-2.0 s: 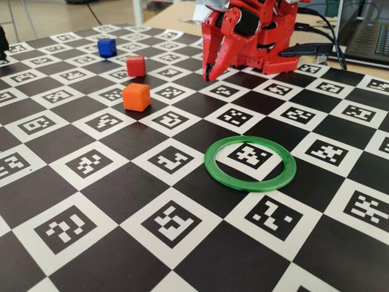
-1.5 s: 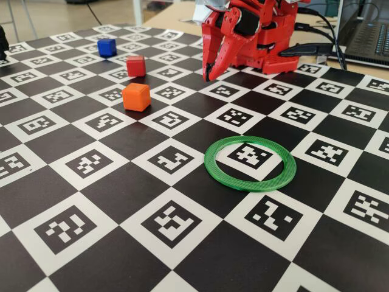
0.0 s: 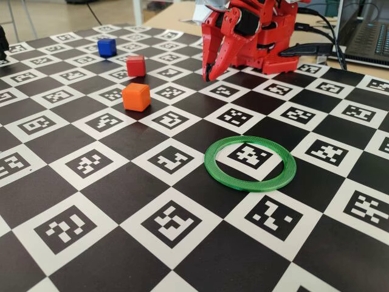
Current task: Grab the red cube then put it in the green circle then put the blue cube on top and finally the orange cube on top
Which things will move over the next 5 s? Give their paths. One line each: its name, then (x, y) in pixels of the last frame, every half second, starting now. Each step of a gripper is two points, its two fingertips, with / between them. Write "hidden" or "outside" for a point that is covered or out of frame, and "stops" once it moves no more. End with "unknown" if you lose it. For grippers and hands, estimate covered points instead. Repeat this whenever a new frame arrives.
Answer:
red robot gripper: (211, 80)/(205, 80) (209, 79)/(204, 80) (208, 78)/(203, 79) outside outside (134, 14)/(163, 8) (120, 32)/(153, 25) (118, 59)/(152, 50) (118, 72)/(151, 62) (117, 74)/(151, 66) (116, 75)/(153, 68)

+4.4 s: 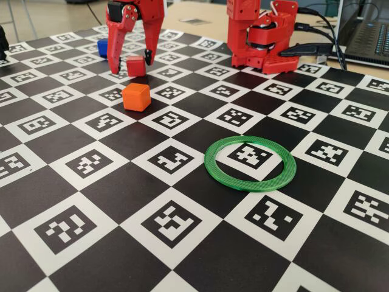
red cube: (136, 66) (136, 66) (136, 66) (136, 66) (136, 66) (137, 66) (133, 53) (140, 27) (190, 21) (267, 55) (270, 89)
red robot gripper: (115, 74)/(149, 65) (117, 75)/(153, 68) (112, 75)/(153, 70) (108, 73)/(151, 71) (115, 73)/(150, 71) (123, 73)/(150, 71) (121, 61)/(145, 58) (127, 37)/(152, 32) (177, 34)/(199, 28) (259, 73)/(272, 63) (262, 107)/(276, 95)

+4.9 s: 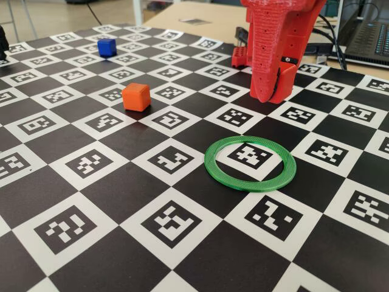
red cube: (271, 84) (267, 108) (258, 124) (253, 139) (251, 147) stops
red robot gripper: (264, 102)/(277, 90) (257, 126)/(274, 113) (245, 144)/(266, 128) (240, 159)/(261, 143) (240, 167)/(259, 150) (239, 169)/(259, 151) (238, 170)/(259, 151) (232, 173)/(259, 149) (225, 175)/(260, 148) (215, 132)/(253, 103) (166, 66)/(211, 52)

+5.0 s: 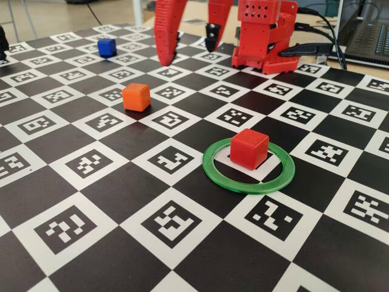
red robot gripper: (166, 66)/(211, 52) (109, 39)/(151, 27) (90, 16)/(128, 11) (93, 13)/(127, 10) (88, 26)/(122, 22) (85, 39)/(118, 35) (89, 50)/(119, 44) (88, 52)/(117, 47) (89, 54)/(115, 48) (92, 55)/(114, 49) (96, 55)/(114, 49)

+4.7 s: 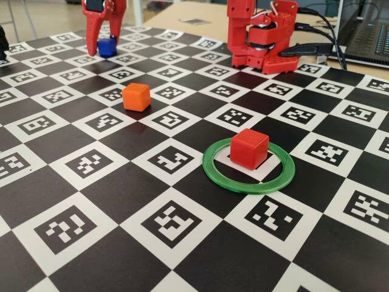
blue cube: (107, 47) (108, 47) (112, 47) hidden hidden hidden (168, 19) (214, 42) (260, 66) (263, 85) (254, 104)
red robot gripper: (92, 55)/(114, 49) (99, 55)/(114, 49) (106, 55)/(116, 49) outside outside outside (155, 33)/(179, 23) (200, 58)/(224, 46) (245, 84)/(269, 70) (249, 105)/(272, 89) (240, 123)/(263, 107)

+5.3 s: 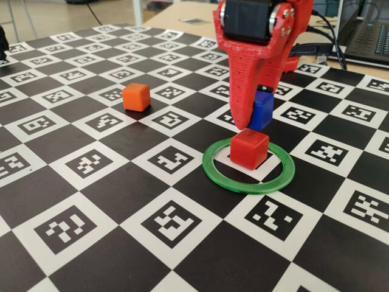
blue cube: (254, 110) (260, 112) (260, 114) (260, 117) (258, 119) (255, 122) (254, 124) (254, 124) (252, 122) stops
red robot gripper: (241, 129)/(263, 114) (248, 131)/(268, 116) (247, 133)/(268, 117) (246, 136)/(268, 121) (244, 138)/(265, 123) (241, 141)/(262, 125) (240, 142)/(262, 127) (237, 145)/(262, 128) (224, 153)/(262, 127) (208, 141)/(256, 117) (175, 82)/(227, 67)

